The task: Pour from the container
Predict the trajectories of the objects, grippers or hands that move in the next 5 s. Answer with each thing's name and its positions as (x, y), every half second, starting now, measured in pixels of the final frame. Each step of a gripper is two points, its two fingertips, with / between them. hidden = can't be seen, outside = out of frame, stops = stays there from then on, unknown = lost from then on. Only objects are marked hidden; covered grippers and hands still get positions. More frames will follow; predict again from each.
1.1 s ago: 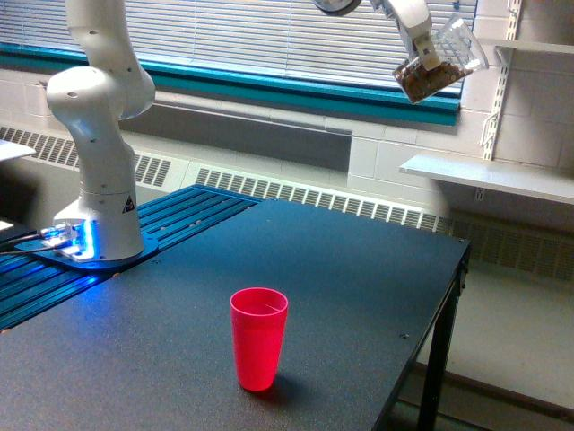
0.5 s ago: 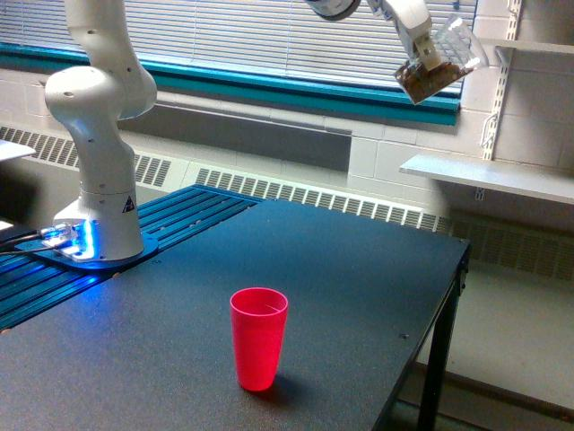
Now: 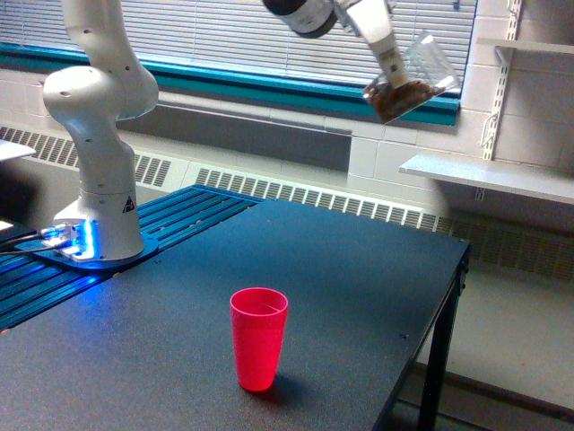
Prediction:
clear plastic cup of almonds: (412, 79) (343, 119) (279, 158) (234, 191) (215, 208) (212, 219) (208, 230) (207, 238) (211, 237) stops
gripper: (407, 91)/(407, 91) (344, 127)/(346, 127) (276, 169)/(278, 170) (230, 201)/(233, 202) (211, 217)/(214, 218) (200, 232)/(203, 233) (201, 236)/(203, 237) (202, 242)/(205, 243) (207, 240)/(210, 241) stops

